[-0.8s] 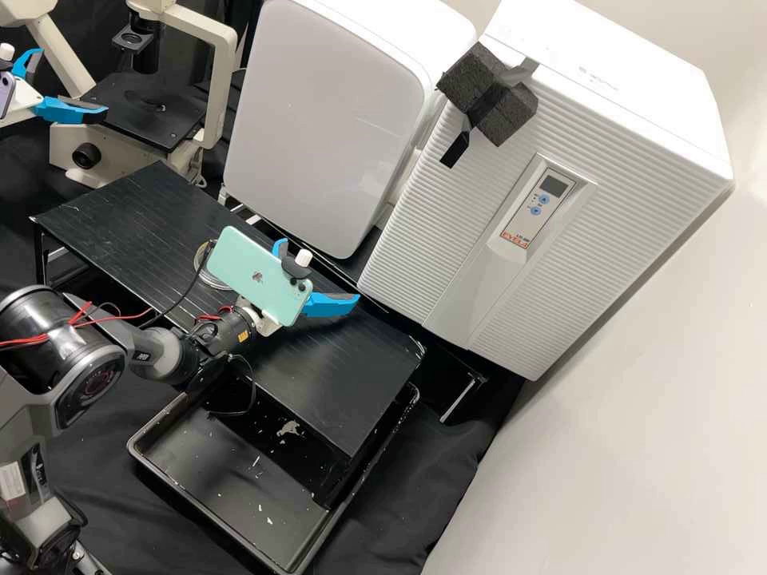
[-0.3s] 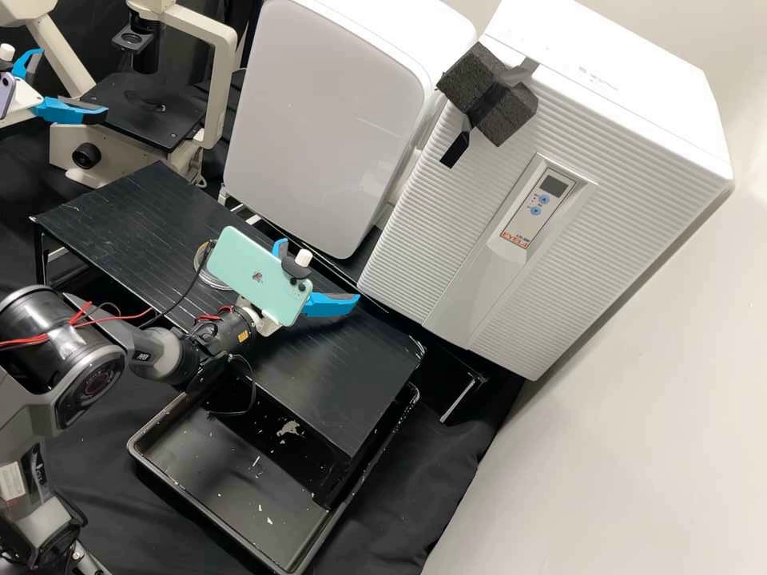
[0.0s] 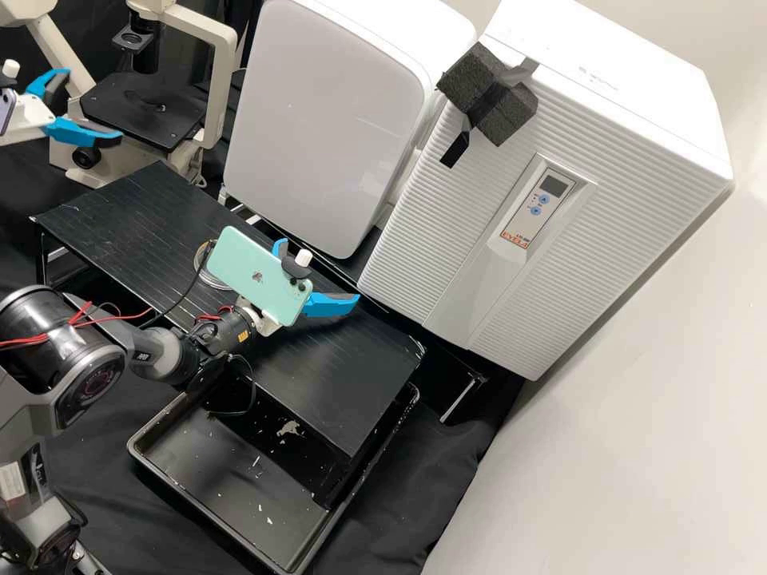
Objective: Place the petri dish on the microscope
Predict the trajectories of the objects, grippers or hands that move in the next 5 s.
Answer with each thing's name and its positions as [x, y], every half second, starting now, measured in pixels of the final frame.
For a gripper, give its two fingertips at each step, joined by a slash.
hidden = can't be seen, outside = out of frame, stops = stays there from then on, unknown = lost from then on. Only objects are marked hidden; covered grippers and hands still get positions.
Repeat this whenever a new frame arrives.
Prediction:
left gripper: [122, 135]/[69, 71] [156, 213]/[148, 138] [180, 270]/[196, 195] [200, 289]/[215, 219] [211, 291]/[225, 223] [216, 294]/[229, 225] [220, 296]/[234, 227] [222, 297]/[236, 228] [223, 298]/[236, 228] [224, 297]/[237, 230] [228, 293]/[238, 235]

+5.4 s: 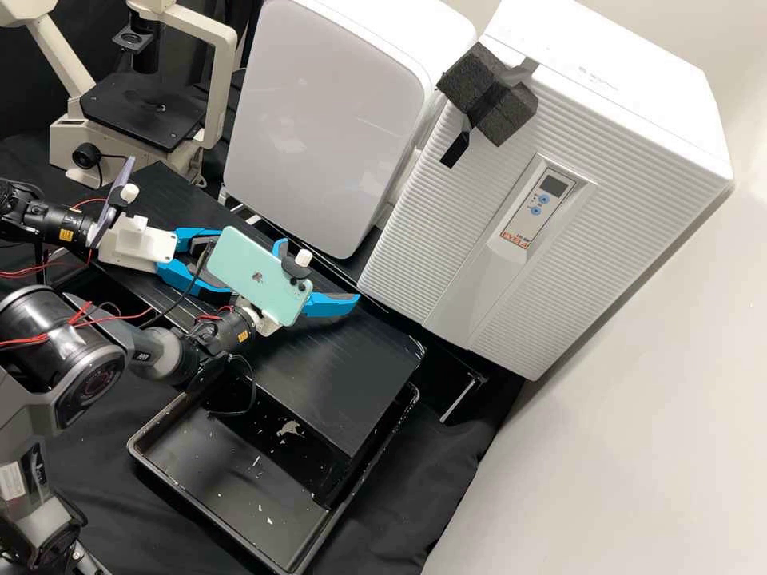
clear petri dish: [223, 265] [203, 265] [183, 266] [164, 211] [141, 153] [125, 123] [130, 113] [139, 105] [141, 100] stops
left gripper: [231, 291]/[238, 237] [209, 289]/[219, 236] [187, 287]/[199, 235] [173, 232]/[172, 181] [158, 167]/[139, 126] [146, 133]/[116, 99] [154, 123]/[117, 88] [165, 115]/[126, 82] [168, 111]/[127, 77] stops

